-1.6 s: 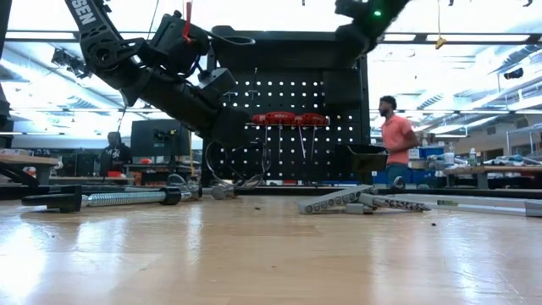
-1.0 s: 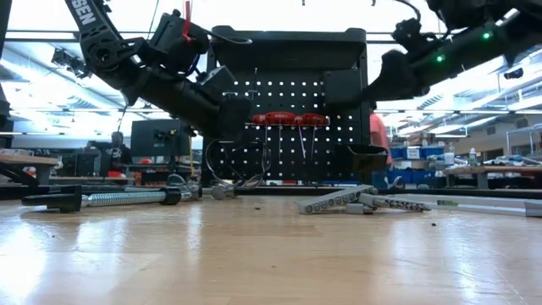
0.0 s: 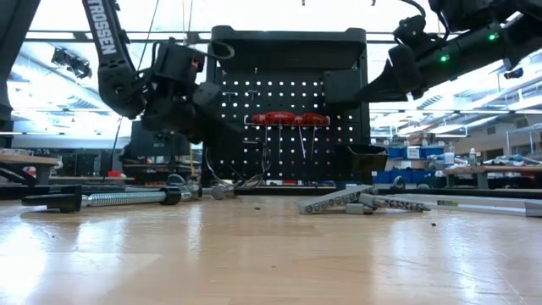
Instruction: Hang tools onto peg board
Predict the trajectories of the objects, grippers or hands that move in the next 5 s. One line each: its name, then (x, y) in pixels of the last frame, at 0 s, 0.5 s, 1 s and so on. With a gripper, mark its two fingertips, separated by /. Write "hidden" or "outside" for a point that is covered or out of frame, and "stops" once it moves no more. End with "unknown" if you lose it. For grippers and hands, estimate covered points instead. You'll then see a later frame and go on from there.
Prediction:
black-framed safety glasses: (231, 165) (231, 165) (231, 165) (231, 165) (232, 165) (232, 164) (229, 163) (222, 161) (215, 152) (213, 147) (203, 133)
robot's left gripper: (219, 137)/(222, 138) (204, 145)/(206, 146) (201, 148)/(215, 150) (199, 156)/(213, 158) (207, 155)/(208, 156) (205, 152)/(205, 152) (203, 142)/(203, 142) (197, 132)/(198, 132) (191, 121)/(191, 121) (193, 124)/(193, 124) (194, 117)/(194, 117)
robot's right gripper: (356, 97)/(363, 100) (359, 102)/(365, 106) (362, 108)/(368, 112) (362, 106)/(368, 111) (362, 105)/(367, 110) (362, 105)/(367, 110) (362, 103)/(367, 108) (363, 101)/(367, 107) (364, 100)/(367, 106) (363, 99)/(367, 105) (367, 107)/(370, 113)

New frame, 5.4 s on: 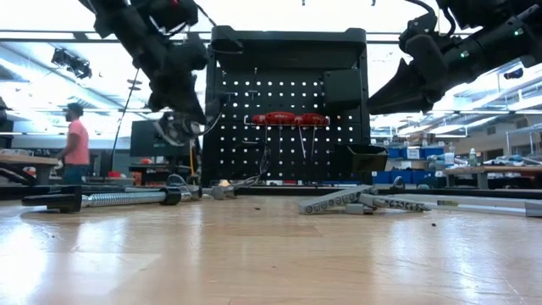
black-framed safety glasses: (191, 122) (174, 156) (182, 178) (189, 196) stops
clear-lens safety glasses: (252, 167) (252, 167) (252, 167) (252, 167) (252, 167) (252, 167) (251, 165) (248, 159) (248, 153) (250, 153) (251, 149)
robot's left gripper: (203, 123)/(203, 123) (205, 162)/(205, 161) (212, 141)/(215, 140) (252, 116)/(261, 120) (262, 142)/(273, 144) (259, 153)/(271, 156) (264, 155)/(267, 156) (262, 152)/(262, 152) (265, 145)/(265, 145) (273, 145)/(273, 145) (282, 141)/(282, 141)
robot's right gripper: (366, 106)/(370, 113) (365, 104)/(371, 114) (356, 110)/(362, 120) (355, 96)/(361, 107) (354, 92)/(359, 102) (355, 91)/(360, 102) (356, 88)/(360, 100) (358, 89)/(361, 101) (357, 83)/(360, 96) (358, 81)/(360, 94) (360, 78)/(362, 92)

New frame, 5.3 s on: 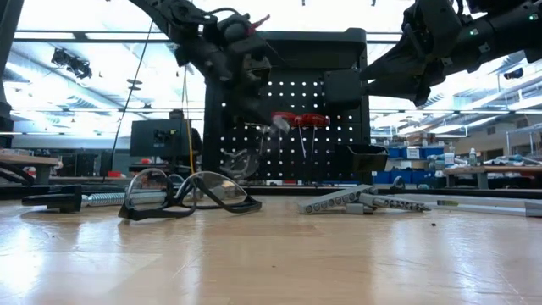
black-framed safety glasses: (189, 196) (188, 196) (186, 196) (178, 196) stops
clear-lens safety glasses: (252, 147) (226, 153) (215, 162) (214, 178) stops
robot's left gripper: (271, 123)/(271, 123) (238, 131)/(238, 131) (226, 138)/(226, 136) (271, 107)/(278, 105) (271, 106)/(282, 105) (266, 121)/(276, 121) (272, 116)/(282, 116) (265, 125)/(275, 126) (266, 122)/(276, 123) (270, 119)/(280, 119) (270, 119)/(279, 120)
robot's right gripper: (360, 77)/(362, 92) (359, 73)/(360, 88) (359, 73)/(360, 88) (362, 85)/(366, 97) (356, 101)/(363, 99) (382, 138)/(389, 132) (364, 145)/(365, 136) (361, 160)/(361, 151) (355, 155)/(356, 147) (351, 165)/(354, 157) (353, 164)/(356, 158)

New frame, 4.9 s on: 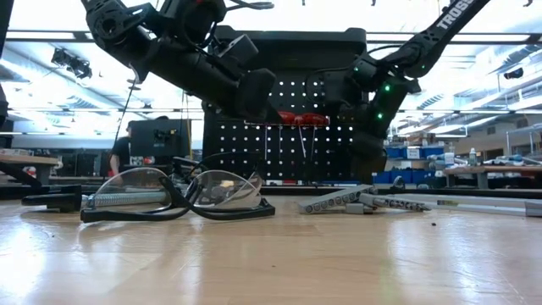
robot's right gripper: (356, 163)/(359, 155) (360, 164)/(362, 158) (366, 157)/(367, 157) (368, 121)/(368, 121) (361, 146)/(369, 143) (354, 159)/(366, 154) (369, 161)/(380, 157) (361, 171)/(372, 168) (358, 164)/(369, 162) (363, 164)/(375, 162) (364, 170)/(378, 167)

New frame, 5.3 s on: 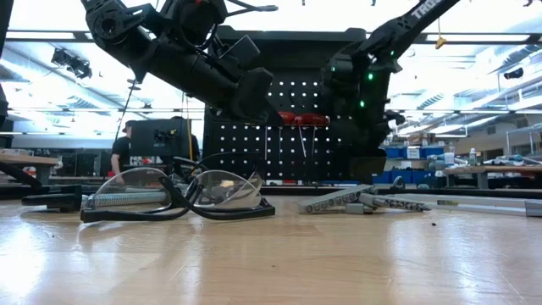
robot's left gripper: (274, 123)/(282, 124) (274, 123)/(282, 123) (274, 122)/(283, 123) (274, 122)/(283, 123) (274, 121)/(283, 121) (273, 126)/(281, 127) (274, 127)/(282, 127) (270, 128)/(279, 129) (257, 117)/(267, 121) (262, 77)/(272, 78) outside/(272, 5)
robot's right gripper: (356, 160)/(369, 156) (366, 144)/(377, 139) (385, 159)/(396, 155) (373, 123)/(380, 125) (327, 38)/(332, 36) (308, 73)/(327, 66) (309, 73)/(330, 71) (307, 57)/(324, 57) (352, 29)/(366, 27) (380, 55)/(393, 55) (365, 67)/(376, 72)

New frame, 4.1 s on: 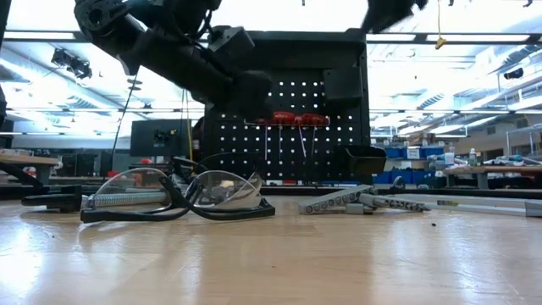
robot's left gripper: (260, 113)/(270, 116) (256, 55)/(266, 58) outside/(275, 0) (273, 14)/(276, 35) (259, 34)/(261, 53) (259, 53)/(258, 58) (262, 49)/(262, 53) (260, 46)/(260, 50) (259, 45)/(259, 50) (255, 49)/(255, 54) (259, 41)/(260, 53)
robot's right gripper: (358, 36)/(372, 34) (378, 47)/(391, 48) (360, 80)/(370, 86) (350, 102)/(359, 108) (351, 100)/(359, 107) stops

